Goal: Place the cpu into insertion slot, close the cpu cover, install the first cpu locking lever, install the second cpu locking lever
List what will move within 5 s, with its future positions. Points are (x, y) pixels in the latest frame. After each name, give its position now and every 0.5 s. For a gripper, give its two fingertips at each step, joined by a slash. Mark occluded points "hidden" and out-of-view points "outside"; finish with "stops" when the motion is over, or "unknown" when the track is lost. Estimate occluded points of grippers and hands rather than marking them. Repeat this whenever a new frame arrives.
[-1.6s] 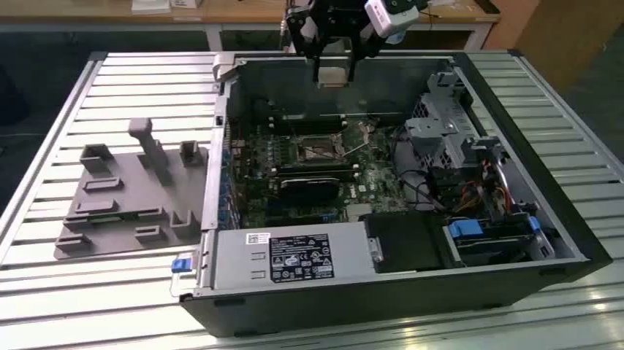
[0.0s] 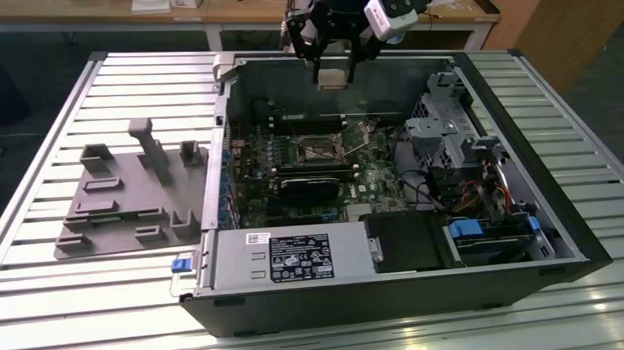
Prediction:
silver square CPU: (332, 79) (332, 82) (331, 85) (331, 87) (331, 89) (330, 92) (330, 95) (330, 97) (329, 100) (329, 103) (328, 106)
gripper: (345, 86)/(317, 86) (344, 90)/(317, 89) (344, 92)/(317, 92) (343, 94)/(316, 94) (343, 96)/(316, 96) (343, 98)/(316, 98) (342, 101)/(315, 101) (342, 103)/(315, 103) (341, 106)/(315, 106) (340, 108)/(314, 108) (340, 111)/(314, 111)

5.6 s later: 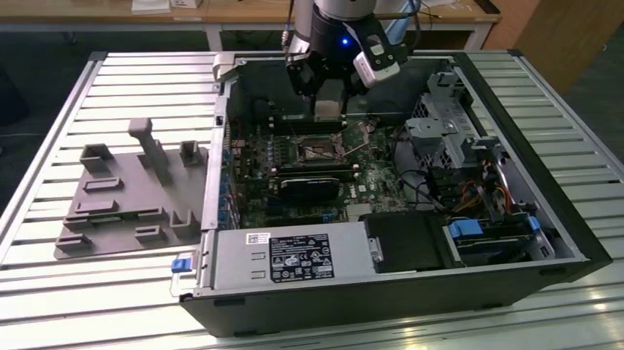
silver square CPU: (328, 111) (327, 115) (327, 118) (326, 121) (326, 124) stops
gripper: (339, 115)/(314, 115) (338, 119)/(313, 119) (337, 122)/(313, 122) (337, 126)/(313, 126) (336, 129)/(312, 129) (337, 130)/(313, 130) (337, 132)/(313, 130) (338, 133)/(314, 129) stops

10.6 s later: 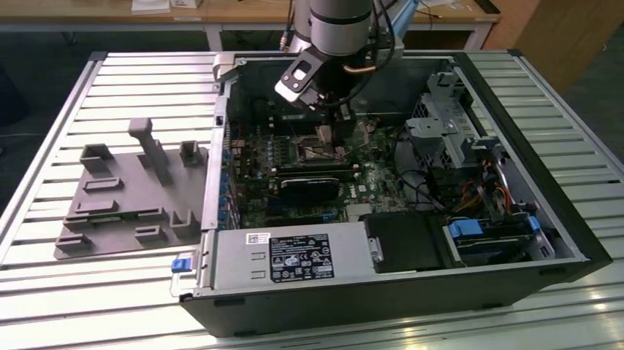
silver square CPU: (330, 133) (329, 134) (328, 135) (327, 136) (327, 137) (326, 139) (325, 140) (324, 141) stops
gripper: (336, 148)/(330, 131) (335, 150)/(331, 132) (335, 151)/(331, 133) (334, 153)/(330, 135) (331, 153)/(328, 135) (329, 153)/(326, 136) (328, 154)/(325, 136) (327, 154)/(324, 137) stops

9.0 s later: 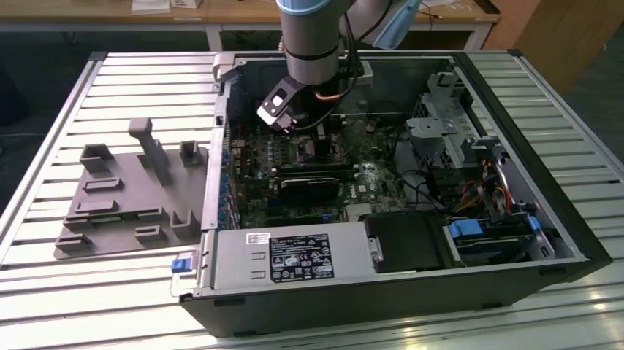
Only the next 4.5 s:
gripper: (320, 161)/(317, 145) (320, 161)/(317, 145) (320, 162)/(317, 143) (320, 162)/(317, 143) (321, 160)/(317, 140) (321, 156)/(318, 136) (322, 152)/(318, 133) (322, 152)/(318, 133) (321, 150)/(319, 136) (320, 147)/(319, 140)

